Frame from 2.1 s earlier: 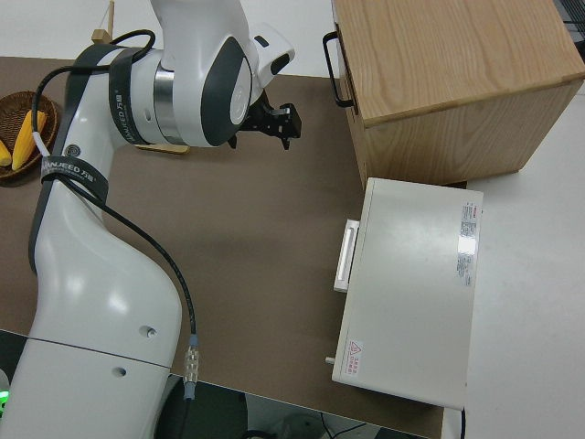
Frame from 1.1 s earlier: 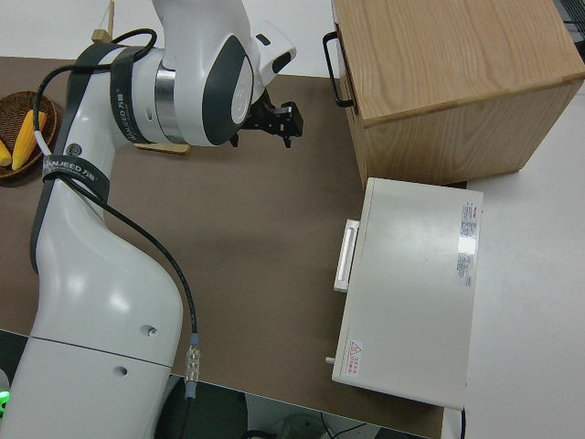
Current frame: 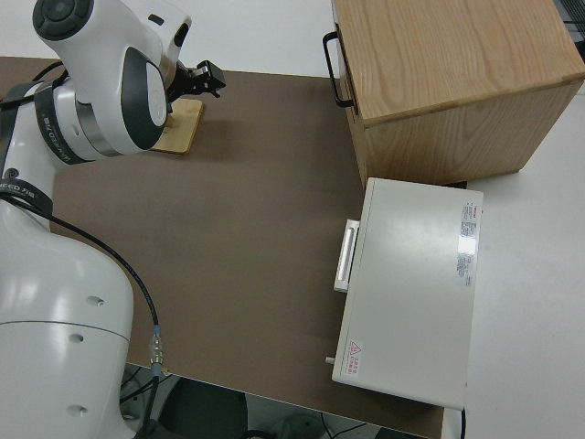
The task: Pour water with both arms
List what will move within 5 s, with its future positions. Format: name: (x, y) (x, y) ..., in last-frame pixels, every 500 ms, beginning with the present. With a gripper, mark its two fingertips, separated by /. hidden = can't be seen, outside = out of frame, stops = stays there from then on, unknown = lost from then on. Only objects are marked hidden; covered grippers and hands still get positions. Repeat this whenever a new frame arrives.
robot's right gripper: (216, 94)/(172, 108) (196, 99)/(156, 116) (184, 101)/(150, 124) (174, 93)/(149, 123) (172, 72)/(150, 105) (171, 70)/(149, 103) (170, 69)/(150, 100) (170, 71)/(151, 98) (169, 74)/(155, 94) (168, 77)/(157, 91) (171, 77)/(159, 90)

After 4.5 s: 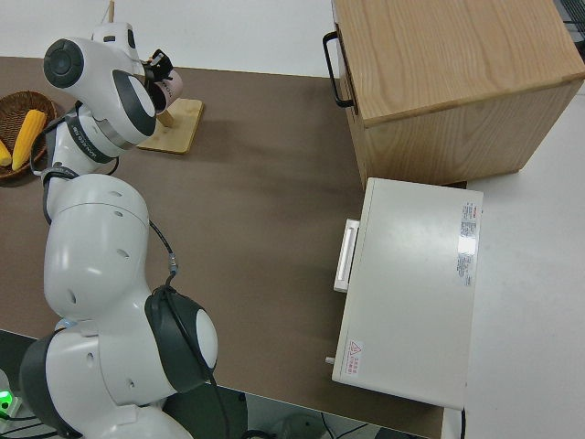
robot's right gripper: (168, 77)/(157, 92) (170, 77)/(158, 90) (173, 79)/(161, 89) (168, 81)/(157, 90) (167, 83)/(160, 88) (168, 83)/(163, 87) (171, 83)/(169, 85) stops

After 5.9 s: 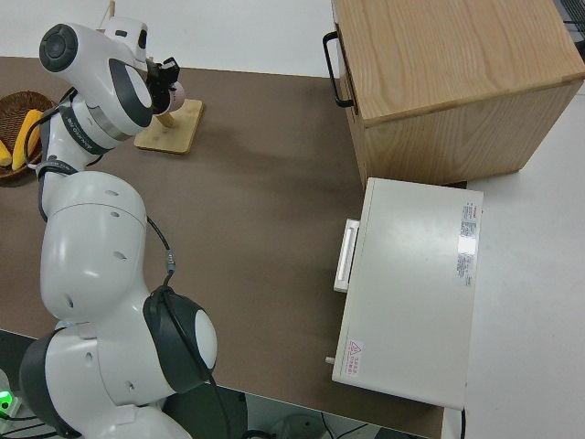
pink mug: (165, 95) (165, 94) (168, 89) (173, 82) (197, 84) (220, 85) (200, 101) (158, 126) (116, 150) (70, 160) (46, 171)
robot's right gripper: (173, 87)/(171, 88) (173, 87)/(171, 88) (172, 82)/(170, 83) (181, 72)/(179, 73) (208, 69)/(206, 70) (238, 71)/(236, 72) (239, 101)/(237, 102) (206, 136)/(204, 136) (149, 151)/(147, 151) (75, 165)/(73, 164) (52, 181)/(51, 180)

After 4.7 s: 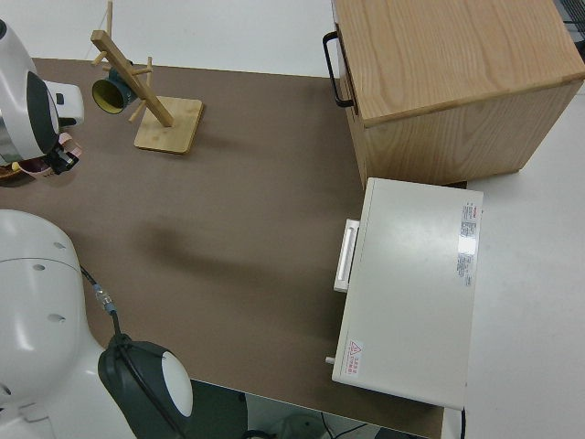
pink mug: (48, 163) (44, 178) (48, 185) (52, 191) (56, 194) (58, 194) (60, 195) (60, 195) (60, 195) hidden hidden
robot's right gripper: (58, 173)/(56, 171) (50, 189)/(48, 188) (55, 198)/(54, 197) (59, 202)/(58, 201) (65, 205)/(63, 204) (66, 206)/(65, 205) (73, 209)/(62, 201) (76, 207)/(49, 185) (82, 196)/(51, 180) (136, 179)/(102, 176) (193, 146)/(156, 155)

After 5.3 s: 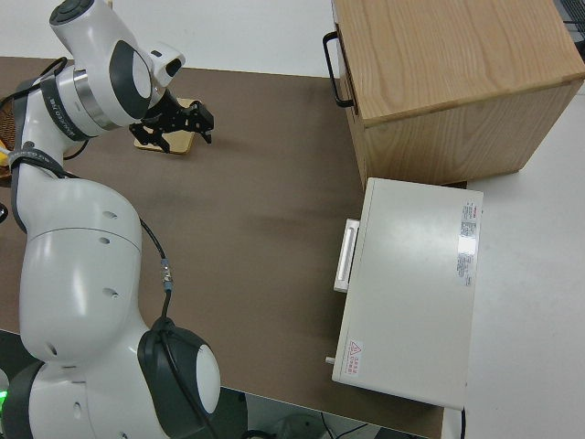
robot's left gripper: outside (6, 207)/outside (17, 214)/outside (22, 226)/(4, 221) (24, 230)/(7, 225) (22, 229)/(4, 224) (24, 228)/(6, 222) (24, 227)/(5, 221) (21, 229)/(2, 223) stops
robot's right gripper: (224, 138)/(185, 148) (272, 152)/(228, 156) (277, 158)/(229, 159) (277, 147)/(227, 148) (276, 144)/(226, 145) (266, 143)/(216, 145) stops

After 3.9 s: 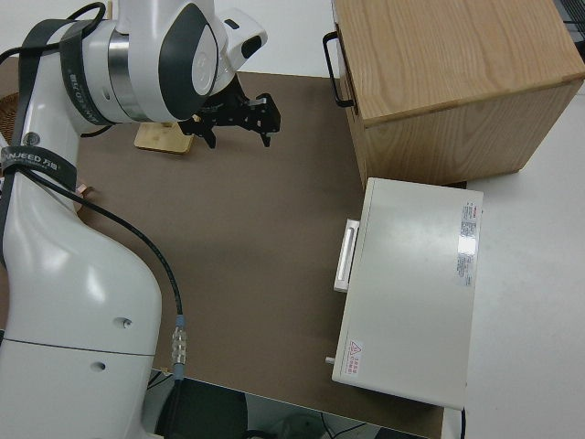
robot's left gripper: (21, 228)/(2, 222) (20, 228)/(1, 222) (19, 228)/(1, 222) (18, 228)/outside (15, 225)/outside (23, 223)/(4, 217) (19, 225)/outside outside outside outside outside

